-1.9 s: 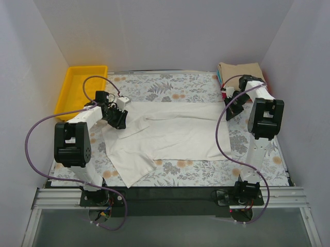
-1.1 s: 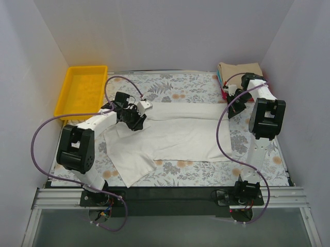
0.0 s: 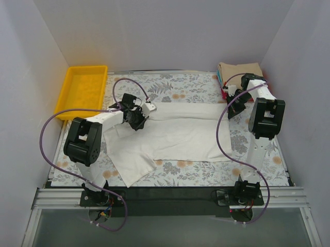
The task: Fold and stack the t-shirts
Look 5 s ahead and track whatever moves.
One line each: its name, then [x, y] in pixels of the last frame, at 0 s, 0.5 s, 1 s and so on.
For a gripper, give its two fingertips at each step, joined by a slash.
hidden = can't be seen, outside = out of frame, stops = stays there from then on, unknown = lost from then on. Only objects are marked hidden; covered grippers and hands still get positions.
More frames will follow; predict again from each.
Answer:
robot's left gripper: [143, 127]/[143, 128] [140, 124]/[143, 129] [140, 127]/[142, 129] [139, 128]/[139, 130] [133, 127]/[136, 131] [127, 132]/[130, 139] [121, 170]/[121, 179] [133, 178]/[129, 188] [131, 179]/[130, 182] stops
robot's right gripper: [229, 118]/[229, 118] [229, 118]/[229, 118] [229, 118]/[229, 118] [229, 118]/[229, 118] [228, 120]/[229, 119] [228, 128]/[233, 124] [230, 161]/[232, 157] [229, 158]/[231, 152] [230, 158]/[232, 152] [228, 155]/[230, 149] [229, 161]/[230, 155]

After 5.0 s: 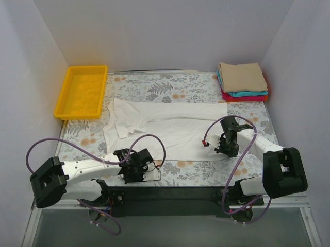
white t-shirt with black print: [161, 135] [163, 132] [165, 126] [166, 122] stops
robot's left gripper: [131, 178]/[131, 180] [136, 162]/[136, 164] [122, 126]/[123, 128] [120, 105]/[122, 107] [122, 103]/[123, 105] [121, 98]/[127, 103] [137, 101]/[142, 105] [141, 107]/[146, 111] [144, 113]/[145, 114] [146, 108]/[147, 109] [146, 107]/[147, 108]
robot's right gripper: [230, 157]/[231, 155] [231, 153]/[231, 153] [231, 136]/[231, 136] [227, 123]/[228, 123] [224, 123]/[227, 116] [222, 118]/[225, 113] [218, 122]/[220, 121] [219, 127]/[220, 125] [220, 127]/[222, 125] [227, 122]/[232, 119] [225, 128]/[229, 127]

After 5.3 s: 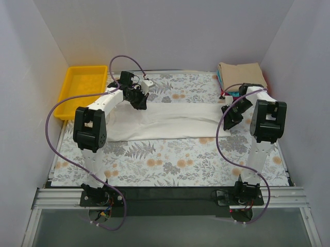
robot's left gripper: [146, 108]/[147, 109] [146, 108]/[147, 109] [146, 108]/[147, 109] [146, 110]/[147, 111] [146, 110]/[147, 111] [146, 110]/[147, 111] [145, 110]/[146, 111] [141, 112]/[142, 113] [133, 123]/[134, 124] [135, 120]/[136, 122] [139, 111]/[140, 113]
robot's right gripper: [224, 130]/[227, 129] [226, 131]/[229, 130] [226, 132]/[226, 132] [229, 132]/[229, 132] [230, 133]/[230, 133] [224, 128]/[227, 123] [222, 126]/[224, 123] [227, 124]/[227, 123] [228, 147]/[228, 146] [228, 144]/[228, 144] [224, 129]/[224, 128]

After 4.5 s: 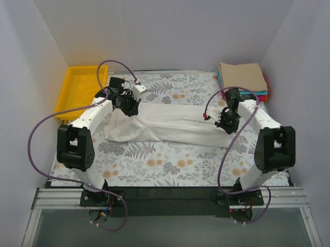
robot's left gripper: [137, 113]/[138, 114] [139, 111]/[140, 112] [127, 107]/[133, 112] [124, 119]/[130, 121] [130, 117]/[131, 117] [137, 105]/[138, 105] [136, 105]/[142, 108] [132, 115]/[136, 116] [140, 96]/[145, 97] [140, 96]/[147, 99] [143, 106]/[148, 107]
robot's right gripper: [228, 134]/[228, 133] [223, 127]/[223, 127] [222, 124]/[224, 120] [190, 100]/[192, 97] [195, 112]/[197, 110] [208, 115]/[210, 113] [210, 119]/[212, 118] [211, 127]/[213, 126] [195, 152]/[196, 151] [195, 139]/[196, 138] [191, 150]/[192, 149]

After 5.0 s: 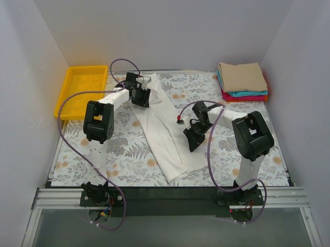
white t-shirt with black print: [166, 129] [166, 126] [167, 124] [167, 124] [167, 124] [166, 123] [166, 118] [166, 112] [166, 106] stops
robot's left gripper: [144, 105]/[149, 107] [156, 97]/[163, 100] [144, 124]/[147, 138] [149, 166]/[147, 178] [151, 170]/[150, 177] [151, 171]/[150, 173] [149, 147]/[149, 150] [150, 117]/[151, 119] [151, 107]/[151, 109] [149, 106]/[150, 108] [141, 98]/[146, 109]
robot's right gripper: [190, 151]/[191, 151] [181, 149]/[184, 144] [190, 163]/[190, 155] [190, 178]/[187, 170] [186, 176]/[185, 170] [186, 174]/[186, 174] [188, 154]/[188, 154] [186, 119]/[186, 119] [183, 108]/[183, 108] [182, 106]/[182, 106] [188, 104]/[189, 96]

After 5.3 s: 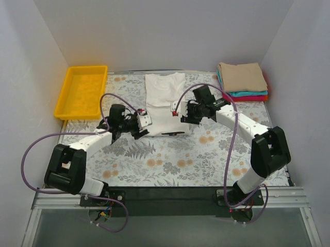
white t-shirt with black print: [166, 105] [164, 107] [163, 109] [159, 119] [156, 133] [157, 131] [155, 126] [153, 124] [152, 122] [152, 120] [153, 118]
robot's left gripper: [146, 120]/[149, 132] [149, 129]/[151, 140] [151, 134]/[151, 135] [147, 147]/[147, 149] [142, 145]/[143, 147] [134, 124]/[135, 125] [132, 115]/[133, 117] [130, 114]/[132, 115] [122, 104]/[129, 106] [131, 118]/[134, 118] [133, 108]/[137, 108]
robot's right gripper: [187, 121]/[188, 113] [186, 138]/[186, 130] [186, 135]/[186, 134] [186, 140]/[186, 140] [182, 130]/[182, 130] [175, 111]/[175, 111] [169, 103]/[169, 102] [165, 101]/[165, 101] [173, 91]/[176, 83] [165, 118]/[167, 114] [171, 118]/[174, 116]

